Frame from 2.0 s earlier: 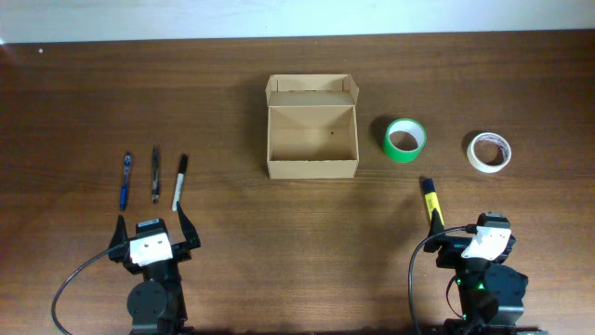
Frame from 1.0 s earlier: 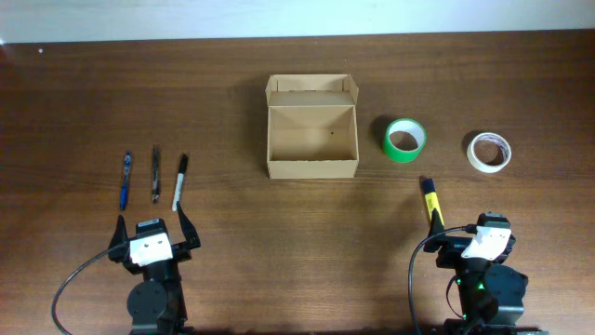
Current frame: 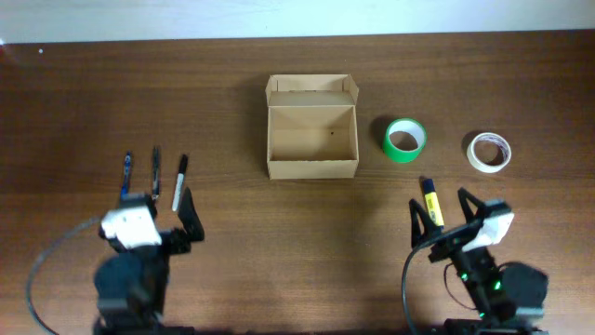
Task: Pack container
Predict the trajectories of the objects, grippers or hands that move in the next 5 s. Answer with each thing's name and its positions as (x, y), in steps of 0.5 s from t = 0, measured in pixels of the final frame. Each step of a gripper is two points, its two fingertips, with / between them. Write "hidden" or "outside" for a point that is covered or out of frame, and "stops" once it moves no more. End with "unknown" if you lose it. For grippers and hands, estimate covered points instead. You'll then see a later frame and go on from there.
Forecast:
green tape roll: (404, 140) (404, 140) (404, 140) (404, 140) (392, 111) (380, 82) (363, 66) (330, 102) (297, 138) (293, 142) (294, 143)
robot's left gripper: (132, 197)/(186, 188) (124, 115)/(179, 115) (116, 135)/(161, 127) (120, 139)/(164, 130) stops
robot's right gripper: (415, 200)/(459, 190) (430, 130)/(480, 124) (427, 102)/(472, 113) (407, 132)/(443, 141) (414, 150)/(428, 153) (425, 137)/(426, 137) (359, 69)/(359, 68) (320, 111)/(320, 111) (310, 132)/(311, 132) (308, 139)/(311, 137) (316, 83)/(331, 75)

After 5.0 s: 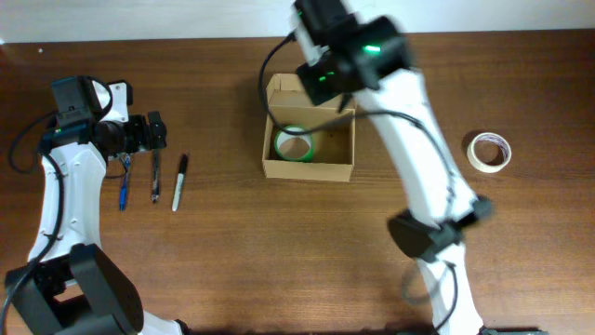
white masking tape roll: (489, 153) (489, 153) (489, 153) (489, 153) (487, 155) (483, 160) (470, 102) (381, 73) (304, 126) (298, 138) (291, 139)
robot's right gripper: (316, 83)/(331, 75) (518, 91)/(570, 96) (503, 159)/(532, 180) (500, 156)/(520, 182) (490, 157)/(510, 183) (489, 174)/(496, 183) (484, 141)/(484, 141) (361, 63)/(361, 63) (321, 125)/(322, 125) (312, 131)/(313, 131) (299, 135)/(311, 127)

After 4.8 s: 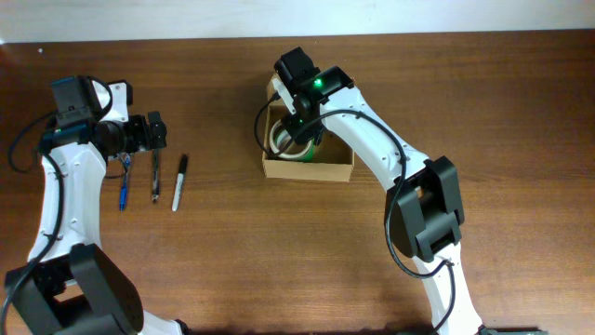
yellow highlighter: hidden (432, 204) (432, 204) (432, 204) (432, 204) (432, 204) (432, 205) (434, 199) (402, 106) hidden hidden
robot's right gripper: (304, 131)/(306, 129) (312, 131)/(325, 122) (505, 109)/(537, 110) (448, 188)/(475, 192) (421, 201)/(447, 202) (421, 205)/(445, 206) (422, 209)/(441, 210) (432, 211)/(433, 212) (417, 95)/(418, 95) (302, 120)/(303, 118) (300, 145)/(302, 137)

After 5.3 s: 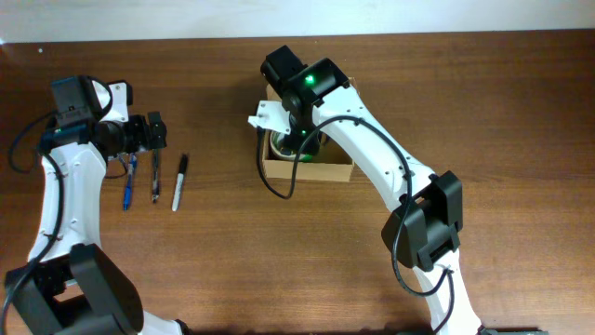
robot's left gripper: (121, 138)/(165, 130) (121, 138)/(165, 130) (122, 139)/(166, 131) (110, 119)/(159, 118) (122, 161)/(163, 160) (119, 175)/(156, 172) (132, 180)/(154, 177) (123, 175)/(153, 173) (118, 176)/(145, 178) (121, 178)/(145, 182) (134, 182)/(134, 182)
robot's right gripper: (301, 146)/(303, 138) (345, 83)/(355, 71) (548, 92)/outside (511, 132)/(553, 160) stops

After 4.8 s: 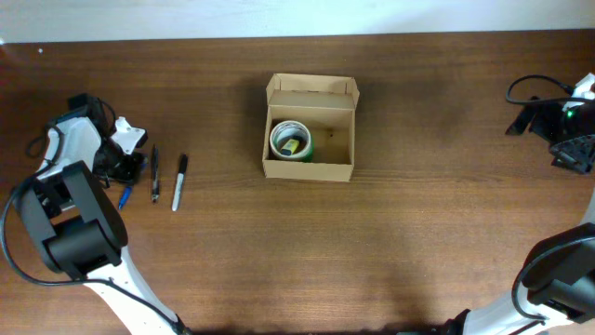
blue pen: (131, 182) (136, 154) (241, 110) hidden hidden hidden (309, 119) (312, 125) stops
robot's left gripper: (129, 181)/(141, 183) (142, 173)/(143, 173) (211, 79)/(211, 79) (330, 120)/(330, 121) (323, 121)/(323, 122) (306, 106)/(306, 106) (309, 114)/(309, 115) (309, 114)/(310, 125) (303, 87)/(311, 130) (189, 56)/(229, 94) (138, 165)/(171, 162)

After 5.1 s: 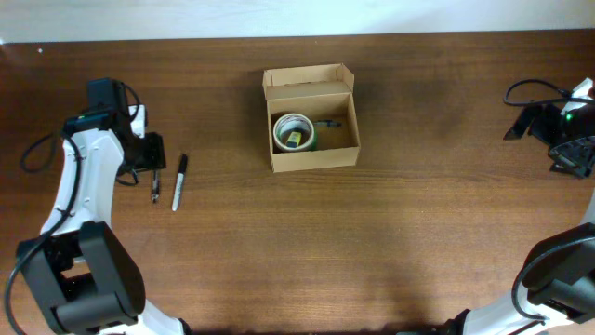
dark grey pen: (155, 174) (154, 174) (152, 174) (149, 168) hidden hidden hidden (310, 124) stops
robot's left gripper: (135, 166)/(162, 162) (135, 182)/(167, 177) (153, 181)/(154, 181) (143, 119)/(144, 119) (241, 75)/(241, 76) (310, 98)/(310, 98) (305, 105)/(305, 105) (300, 98)/(301, 114) (261, 56)/(279, 90) (146, 147)/(176, 147) (177, 177)/(196, 178)

